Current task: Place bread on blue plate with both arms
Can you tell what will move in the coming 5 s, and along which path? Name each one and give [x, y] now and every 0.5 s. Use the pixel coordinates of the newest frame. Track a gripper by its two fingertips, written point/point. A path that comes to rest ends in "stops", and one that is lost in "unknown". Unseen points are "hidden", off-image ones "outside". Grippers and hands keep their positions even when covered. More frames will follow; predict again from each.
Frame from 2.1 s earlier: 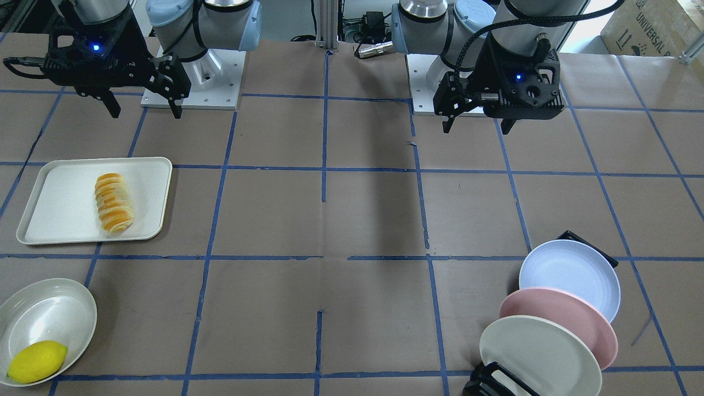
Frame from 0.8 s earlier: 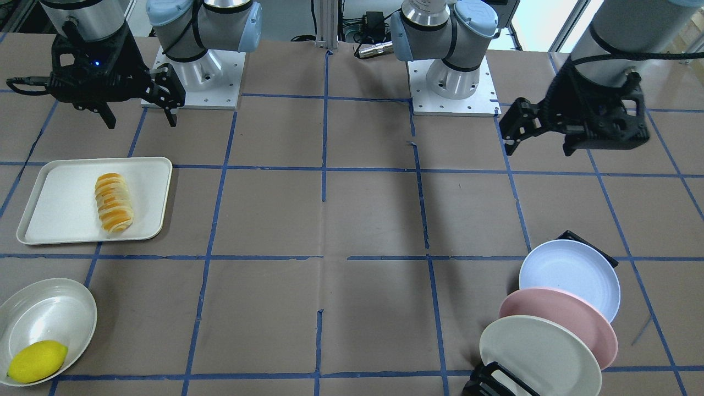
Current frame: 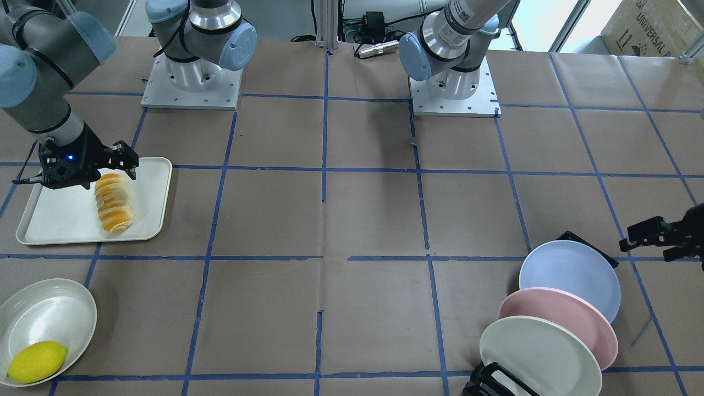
striped bread roll: [113, 202] [113, 202] [113, 202] [111, 202] [103, 198] [104, 171] [116, 152] [141, 144] [166, 135] [184, 131] [194, 133]
blue plate: [570, 282] [570, 282] [570, 282] [569, 281] [568, 278] [577, 278] [562, 268] [517, 248] [472, 228] [421, 222] [360, 236]
robot's left gripper: [662, 257]/[621, 248] [649, 294]/[614, 285] [629, 297]/[597, 288] [616, 297]/[589, 290] [602, 294]/[597, 293] [616, 293]/[613, 292] [627, 280]/[624, 279] [614, 246]/[612, 245] [542, 225]/[539, 223] [456, 234]/[452, 233] [396, 247]/[393, 246]
robot's right gripper: [133, 178]/[91, 186] [129, 196]/[88, 204] [133, 203]/[94, 211] [131, 205]/[96, 212] [108, 201]/[97, 203] [97, 173]/[89, 174] [121, 154]/[115, 154] [149, 145]/[143, 145] [179, 136]/[174, 136] [187, 134]/[181, 134] [198, 135]/[193, 135]

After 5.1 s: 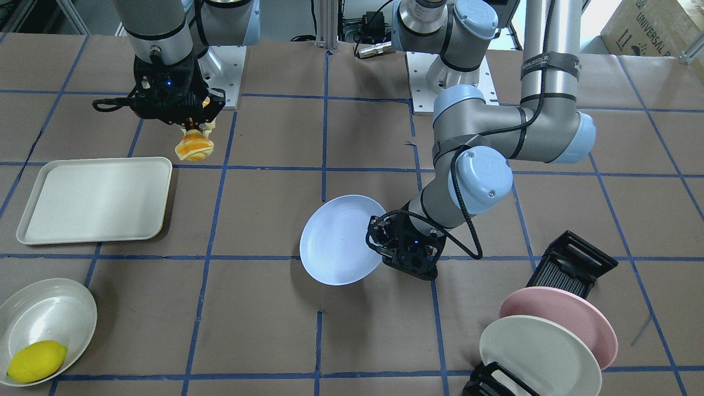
striped bread roll: [197, 133] [210, 155] [229, 179] [258, 207] [288, 235] [310, 260] stops
blue plate: [344, 240] [327, 250] [316, 257] stops
robot's left gripper: [385, 250]/[382, 249] [359, 261]/[356, 260] [381, 266]/[359, 258] [446, 225]/[399, 214] [493, 173]/[442, 164] [512, 162]/[460, 152] [512, 163]/[460, 156] stops
robot's right gripper: [200, 136]/[195, 137] [210, 155]/[205, 155] [240, 183]/[235, 183] [272, 205]/[267, 206] [301, 243]/[297, 244] [312, 257]/[308, 258] [315, 258]/[311, 259] [326, 252]/[298, 260] [330, 247]/[287, 258] [310, 263]/[256, 275] [275, 291]/[209, 302]

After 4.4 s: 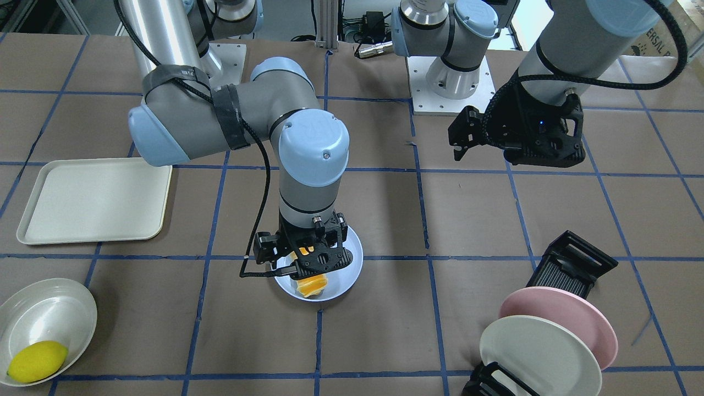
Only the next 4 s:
robot's right gripper: [311, 262]/[259, 273] [287, 290]/[222, 301] [197, 255]/[124, 264] [177, 151]/[110, 158] [177, 100]/[119, 104] [180, 84]/[121, 87] stops

